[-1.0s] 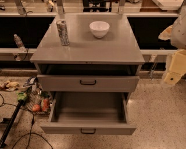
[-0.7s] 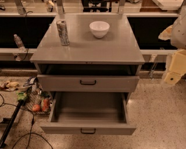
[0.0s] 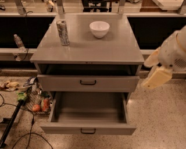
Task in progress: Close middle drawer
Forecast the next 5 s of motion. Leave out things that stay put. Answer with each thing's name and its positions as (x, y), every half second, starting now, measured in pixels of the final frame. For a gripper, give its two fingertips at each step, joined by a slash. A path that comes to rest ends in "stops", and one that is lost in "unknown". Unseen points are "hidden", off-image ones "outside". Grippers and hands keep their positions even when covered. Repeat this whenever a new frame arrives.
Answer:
gray drawer with black handle: (88, 113) (88, 113) (88, 113) (88, 113) (88, 113) (88, 113) (88, 113) (88, 112) (88, 110) (89, 105) (89, 99)
robot gripper: (145, 65)/(142, 86) (128, 95)/(126, 101) (110, 118)/(110, 121) (112, 117)/(112, 120) (113, 126)/(113, 129) (113, 130)/(112, 133) (114, 134)/(114, 136) (113, 133)/(112, 136) (111, 127)/(110, 130) (109, 120)/(109, 123) (108, 113)/(108, 116)

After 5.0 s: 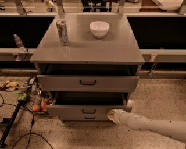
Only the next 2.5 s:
gray drawer with black handle: (89, 99) (89, 95) (89, 93) stops
robot gripper: (108, 113)/(108, 116) (109, 106)/(108, 109) (110, 104)/(109, 107) (111, 104)/(110, 107) (114, 113)/(113, 116) (118, 122)/(117, 125)

